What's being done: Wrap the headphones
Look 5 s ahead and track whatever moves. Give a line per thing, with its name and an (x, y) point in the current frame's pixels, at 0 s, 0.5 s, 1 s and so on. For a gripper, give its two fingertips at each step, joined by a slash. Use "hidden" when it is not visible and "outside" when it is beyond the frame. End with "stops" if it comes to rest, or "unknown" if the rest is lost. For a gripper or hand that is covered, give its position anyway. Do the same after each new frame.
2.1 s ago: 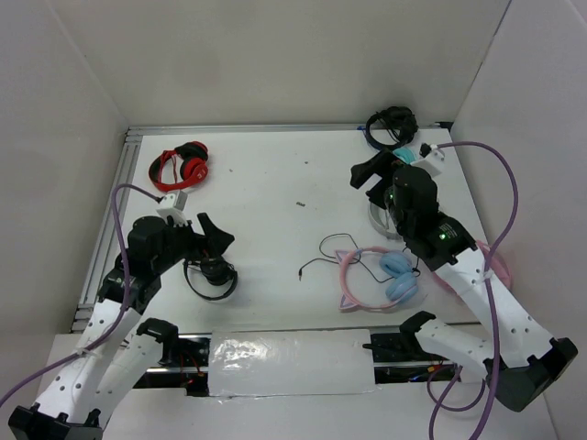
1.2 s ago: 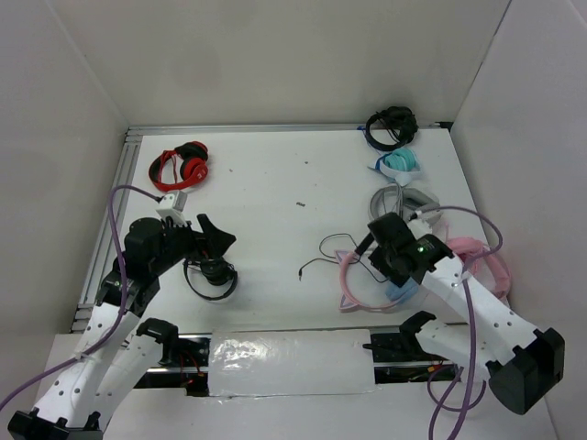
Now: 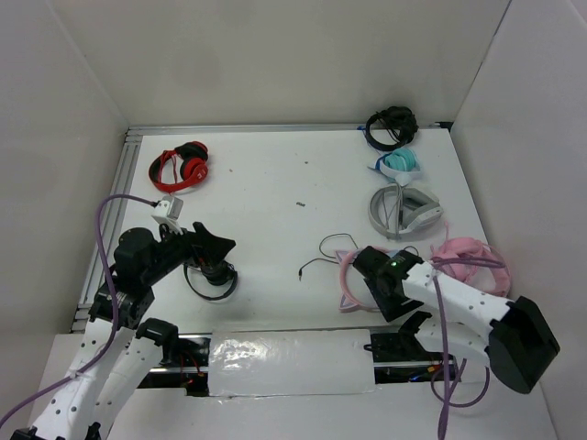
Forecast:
pink and blue cat-ear headphones: (377, 279) (344, 254) (308, 230) (294, 227) (283, 231) (275, 237) (258, 252) (258, 244) (256, 236) (253, 230) (249, 225)
robot's left gripper: (211, 236)/(234, 240) (216, 239)/(239, 242) (238, 242)/(255, 250) (250, 240)/(263, 247) (259, 239)/(263, 242) (257, 229)/(262, 232) (255, 230)/(260, 233) (251, 218)/(255, 220) (251, 217)/(254, 219) (250, 223)/(251, 224) (251, 224)/(252, 225)
robot's right gripper: (375, 290)/(388, 315) (364, 269)/(367, 272) (337, 236)/(342, 238) (322, 229)/(327, 230) (314, 235)/(318, 235) (292, 231)/(325, 234) (292, 240)/(325, 237) (277, 242)/(305, 243) (273, 236)/(297, 241) (269, 224)/(294, 225) (263, 240)/(285, 230)

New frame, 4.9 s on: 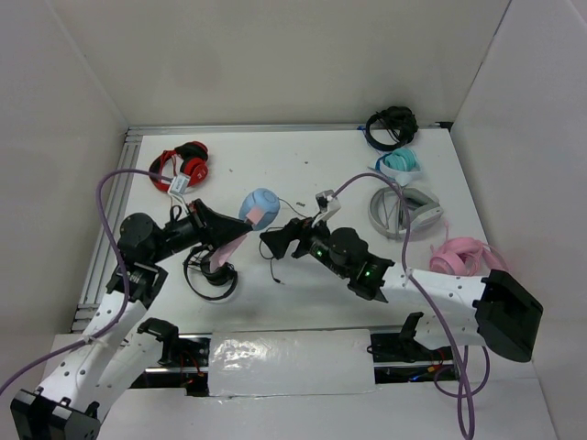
pink and blue cat-ear headphones: (249, 225) (252, 225) (251, 220) (250, 218) (250, 217) (246, 215) (251, 215) (263, 228) (273, 234) stops
robot's left gripper: (250, 224)/(251, 225) (251, 225)/(252, 226) (246, 223)/(246, 224) (247, 224)/(247, 225) (248, 221)/(247, 222) (244, 221)/(244, 223) (244, 212)/(245, 214) (247, 200)/(259, 207) (259, 208)/(271, 218) (265, 213)/(279, 223) (271, 218)/(278, 223)
robot's right gripper: (261, 234)/(284, 226) (263, 239)/(282, 224) (256, 227)/(275, 210) (253, 211)/(272, 196) (247, 211)/(262, 199) (247, 201)/(256, 193) (257, 205)/(268, 200) (278, 220)/(292, 218) (295, 229)/(312, 231) stops

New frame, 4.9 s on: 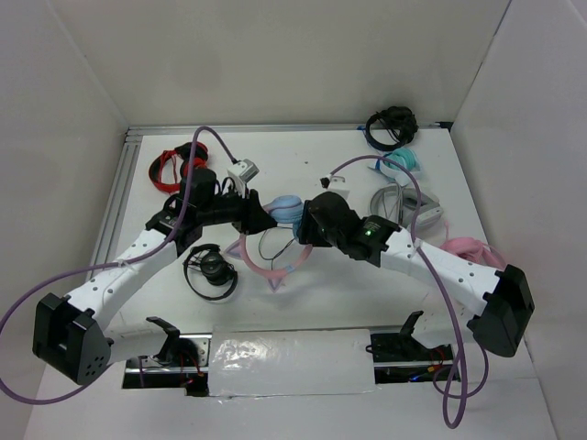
pink and blue cat-ear headphones: (274, 236) (276, 236) (277, 235) (289, 228) (316, 213) (319, 180) (312, 172) (308, 179) (321, 165) (361, 127) (366, 154)
robot's left gripper: (271, 218)/(277, 223) (275, 219)/(281, 224) (278, 217)/(282, 222) (277, 202)/(291, 218) (251, 184)/(270, 201) (254, 220)/(272, 236) (296, 216)/(303, 238) (319, 215)/(320, 235) (326, 240)/(326, 246) (309, 245)/(309, 245) (292, 236)/(292, 236)
robot's right gripper: (298, 233)/(315, 233) (297, 232)/(317, 232) (293, 226)/(315, 224) (309, 215)/(327, 217) (347, 211)/(363, 218) (342, 169)/(357, 176) (326, 164)/(340, 170) (319, 167)/(330, 170) (330, 148)/(340, 153) (382, 130)/(394, 144) (396, 158)/(408, 173)

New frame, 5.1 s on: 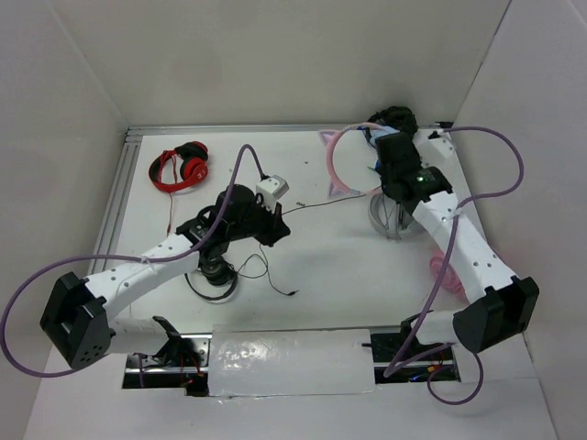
pink and blue cat-ear headphones: (367, 159) (334, 196) (317, 221) (312, 219) (306, 200) (315, 173) (334, 139) (359, 119) (349, 141) (332, 162) (338, 154)
robot's left gripper: (289, 230)/(289, 230) (288, 197)/(288, 197) (283, 195)/(283, 195) (283, 204)/(297, 225) (299, 223)/(305, 244) (312, 238)/(310, 258) (316, 244)/(314, 259) (305, 244)/(311, 256) (283, 229)/(297, 239) (288, 229)/(301, 249) (300, 241)/(305, 262)
robot's right gripper: (391, 167)/(404, 181) (358, 197)/(376, 202) (339, 209)/(357, 206) (331, 202)/(347, 200) (327, 187)/(343, 190) (339, 162)/(355, 168) (356, 124)/(371, 134) (381, 117)/(394, 131) (385, 144)/(400, 157) (351, 147)/(365, 149) (355, 139)/(369, 140)

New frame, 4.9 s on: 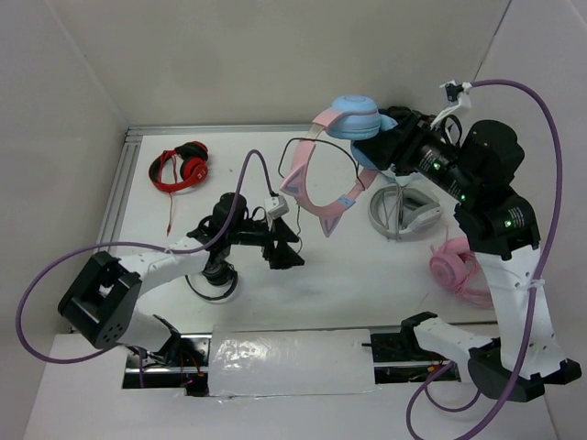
pink and blue cat-ear headphones: (337, 158) (352, 129) (387, 109) (356, 125) (377, 118) (357, 105) (348, 106) (336, 138) (317, 185) (306, 208) (299, 209)
robot's left gripper: (299, 240)/(304, 261) (302, 257)/(302, 257) (291, 248)/(291, 248) (298, 261)/(298, 261) (282, 259)/(282, 259) (305, 256)/(305, 256) (321, 265)/(321, 265) (319, 266)/(319, 266) (297, 221)/(297, 221) (268, 185)/(268, 185) (266, 196)/(266, 196)
robot's right gripper: (356, 139)/(370, 140) (378, 117)/(394, 124) (418, 121)/(429, 139) (382, 136)/(393, 151) (399, 127)/(411, 141) (367, 120)/(372, 136) (358, 127)/(361, 145) (363, 147)/(371, 164) (337, 179)/(353, 187) (322, 200)/(339, 200) (315, 198)/(328, 199)

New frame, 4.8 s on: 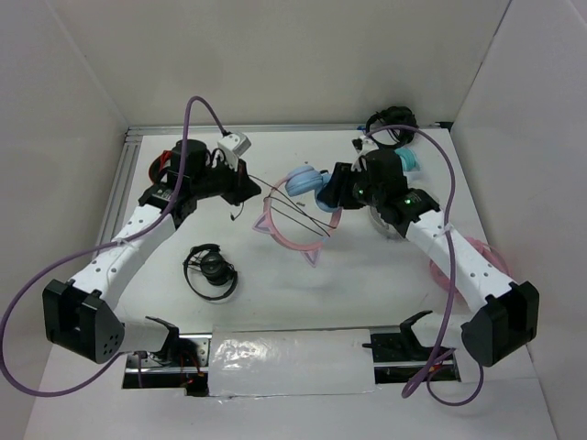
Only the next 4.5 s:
pink and blue cat-ear headphones: (301, 210) (297, 207) (305, 195) (322, 188) (341, 193) (347, 193) (344, 201) (360, 189) (342, 226) (324, 263)
robot's left gripper: (259, 188)/(259, 188) (278, 208)/(280, 212) (296, 238)/(296, 239) (304, 245)/(305, 246) (323, 249)/(323, 250) (339, 250)/(339, 251) (340, 254)/(341, 255) (329, 255)/(336, 262) (266, 265)/(285, 270) (227, 283)/(250, 278)
robot's right gripper: (318, 197)/(332, 197) (310, 194)/(323, 197) (324, 182)/(336, 188) (345, 188)/(356, 200) (363, 204)/(370, 220) (364, 207)/(369, 223) (367, 208)/(375, 223) (385, 196)/(391, 212) (373, 227)/(384, 239) (342, 259)/(357, 265)

